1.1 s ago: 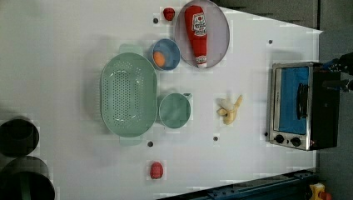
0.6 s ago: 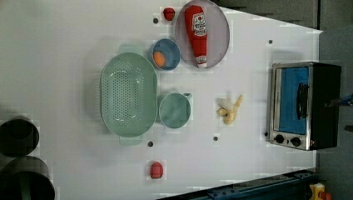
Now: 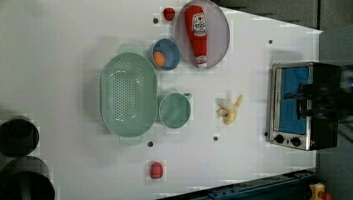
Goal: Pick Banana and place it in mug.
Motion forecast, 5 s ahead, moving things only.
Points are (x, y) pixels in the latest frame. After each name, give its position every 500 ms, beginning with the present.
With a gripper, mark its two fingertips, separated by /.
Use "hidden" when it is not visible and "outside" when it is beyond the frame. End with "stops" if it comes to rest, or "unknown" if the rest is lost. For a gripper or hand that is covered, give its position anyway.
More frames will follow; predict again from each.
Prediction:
peeled toy banana: (229, 110) (229, 110) (229, 111) (230, 111) (230, 112) (256, 113) (287, 115) (300, 114) (250, 134) (211, 128) (194, 126)
robot gripper: (284, 96)/(288, 97) (236, 118)/(239, 117) (226, 108)/(230, 108) (224, 109)/(227, 109) (222, 109)/(225, 109) (247, 110)/(250, 110) (277, 111)/(279, 111) (289, 109)/(291, 109) (237, 128)/(240, 128) (200, 121)/(203, 121) (185, 121)/(187, 121)

